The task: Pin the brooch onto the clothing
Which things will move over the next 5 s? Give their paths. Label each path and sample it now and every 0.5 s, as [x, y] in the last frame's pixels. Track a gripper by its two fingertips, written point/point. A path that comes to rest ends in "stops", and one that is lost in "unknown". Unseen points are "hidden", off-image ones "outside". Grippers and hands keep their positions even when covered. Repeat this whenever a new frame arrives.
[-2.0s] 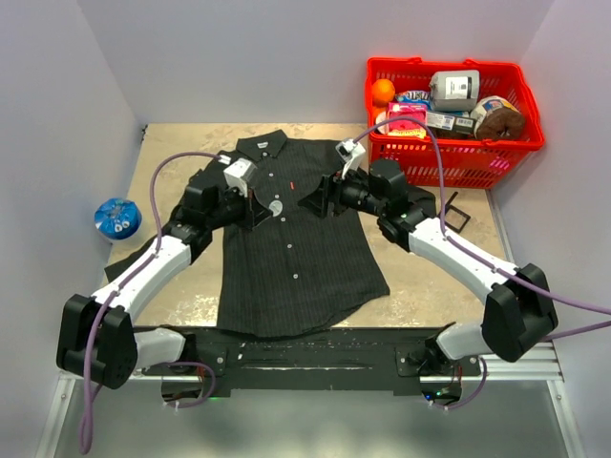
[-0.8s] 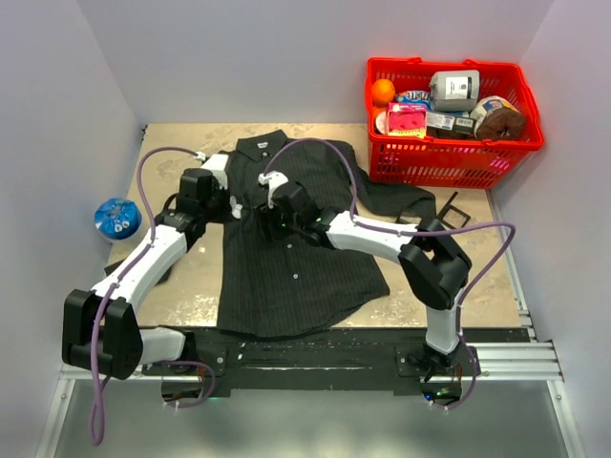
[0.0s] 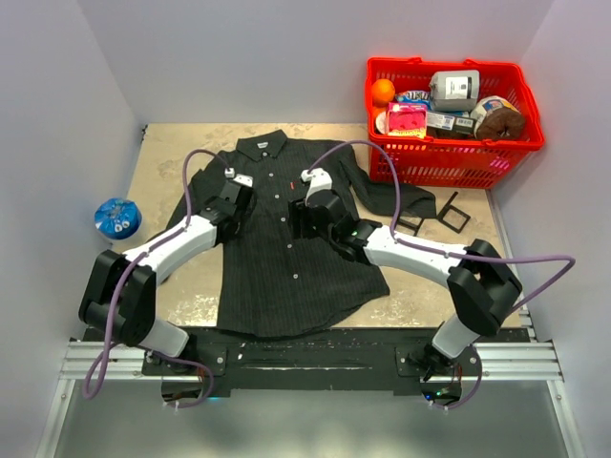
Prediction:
robot's left gripper: [225, 229]/[225, 229] [226, 227]/[226, 227] [228, 227]/[228, 227] [231, 229]/[231, 229] [234, 230]/[234, 230] [242, 222]/[242, 222] [230, 224]/[230, 224] [229, 230]/[229, 230] [227, 232]/[227, 232] stops
robot's right gripper: [289, 223]/[309, 217] [296, 226]/[316, 221] [297, 222]/[317, 217] [299, 223]/[319, 218] [300, 223]/[320, 218] [300, 224]/[320, 219] [284, 230]/[304, 225] [252, 251]/[268, 246] [242, 248]/[255, 244] [241, 246]/[248, 244] [241, 243]/[242, 242]

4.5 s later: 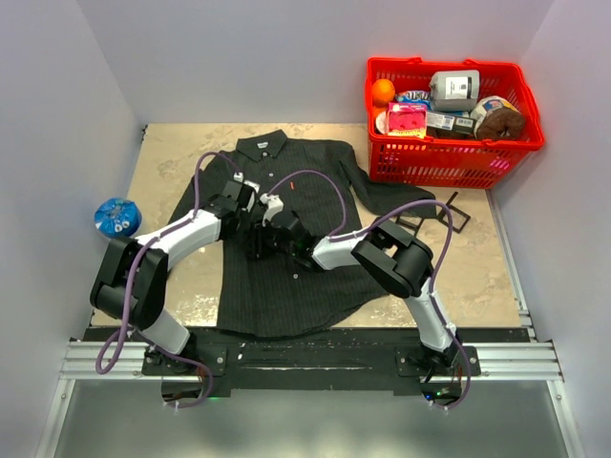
robot's left gripper: [227, 233]/[227, 233] [228, 235]/[228, 235] [229, 236]/[229, 236] [229, 236]/[229, 236] [232, 235]/[232, 235] [237, 232]/[237, 232] [241, 233]/[241, 233] [241, 229]/[241, 229] [240, 224]/[240, 224] [245, 224]/[245, 224] [248, 228]/[248, 228]
robot's right gripper: [241, 246]/[247, 244] [242, 243]/[242, 243] [242, 246]/[242, 246] [241, 246]/[241, 246] [239, 244]/[239, 244] [238, 245]/[238, 245] [238, 246]/[238, 246] [238, 243]/[238, 243] [244, 246]/[253, 241] [267, 226]/[279, 217] [264, 238]/[274, 230]

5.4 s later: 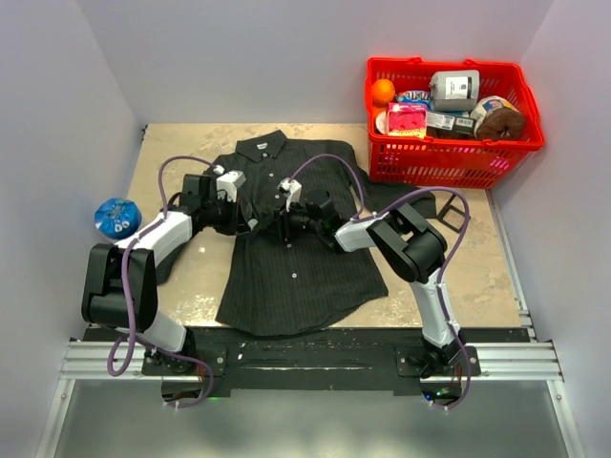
round blue brooch with white back: [252, 224] [253, 224] [253, 225] [253, 226] [253, 226] [253, 227] [253, 227] [260, 231] [263, 237] stops
robot's left gripper: [249, 229]/[249, 229] [250, 230]/[250, 230] [250, 230]/[250, 230] [250, 231]/[250, 231] [250, 231]/[250, 231] [251, 232]/[251, 232] [251, 232]/[251, 232] [259, 238]/[259, 238] stops

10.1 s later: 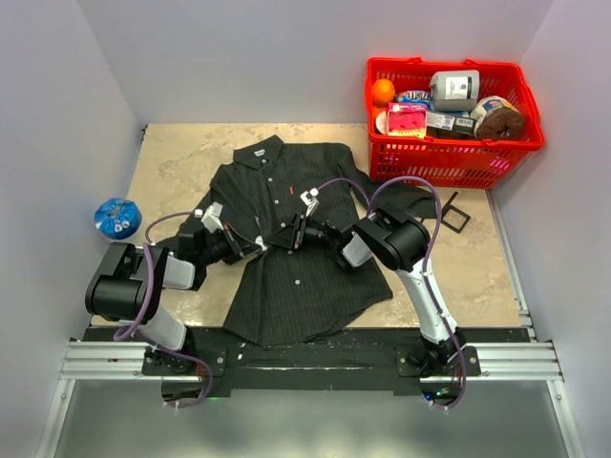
dark pinstriped shirt: [292, 240] [292, 240] [292, 240] [292, 240] [292, 240] [289, 240] [283, 238] [281, 237] [276, 237] [271, 241] [274, 241]
round blue brooch with white back: [260, 242] [257, 241] [257, 241] [257, 241] [257, 242] [256, 242] hidden [239, 242] [230, 239] [222, 243] [222, 245]
round amber brooch: [257, 222] [253, 222] [253, 223] [253, 223] [253, 223] [252, 224] hidden [237, 223] [230, 223] [222, 226] [222, 226]
robot's left gripper: [259, 246]/[259, 246] [244, 229]/[254, 227] [207, 218]/[231, 214] [193, 225]/[216, 225] [196, 233]/[200, 234] [171, 223]/[171, 223] [137, 191]/[137, 191] [138, 193]/[138, 193] [132, 184]/[132, 184] [129, 186]/[129, 186] [143, 174]/[172, 170]
robot's right gripper: [267, 239]/[269, 239] [268, 229]/[275, 226] [275, 225]/[285, 218] [280, 234]/[291, 227] [280, 235]/[291, 228] [274, 252]/[286, 242] [232, 285]/[243, 268] [227, 307]/[238, 289] [209, 314]/[218, 297] [202, 321]/[209, 303] [258, 210]/[276, 195]

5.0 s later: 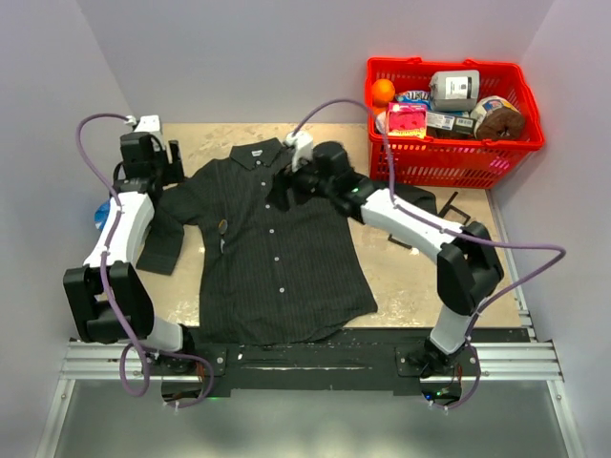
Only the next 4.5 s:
robot's left gripper: [146, 173]/[175, 170] [191, 185]/[208, 184] [190, 202]/[202, 200] [183, 206]/[191, 204] [176, 207]/[184, 204] [180, 192]/[203, 189] [188, 214]/[206, 213] [192, 224]/[202, 224] [197, 219]/[197, 219] [188, 215]/[198, 215]
robot's right gripper: [265, 202]/[284, 188] [313, 212]/[334, 206] [330, 210]/[347, 205] [344, 210]/[346, 209] [351, 208]/[352, 208] [330, 207]/[350, 203] [262, 248]/[279, 236] [242, 267]/[259, 253] [230, 295]/[245, 278] [274, 228]/[297, 216]

